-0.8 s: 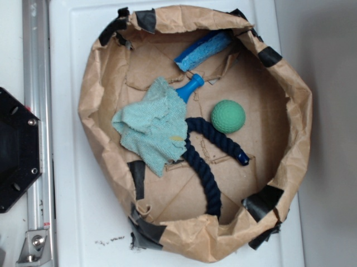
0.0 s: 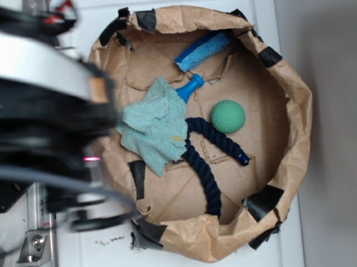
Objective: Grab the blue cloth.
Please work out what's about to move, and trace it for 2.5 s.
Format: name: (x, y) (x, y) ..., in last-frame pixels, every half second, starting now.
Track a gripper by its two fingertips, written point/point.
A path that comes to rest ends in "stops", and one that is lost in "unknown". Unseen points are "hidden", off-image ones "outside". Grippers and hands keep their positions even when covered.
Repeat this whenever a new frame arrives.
light blue cloth: (152, 126) (152, 126) (152, 126) (152, 124) hidden (143, 116)
blue plastic toy bottle: (178, 98) hidden (178, 99) (179, 100) (177, 103) (175, 104)
robot's right gripper: (82, 110)/(87, 194) (172, 107)/(179, 168) (169, 124)/(170, 174) (167, 117)/(169, 146) (158, 113)/(159, 127) (150, 102)/(152, 121)

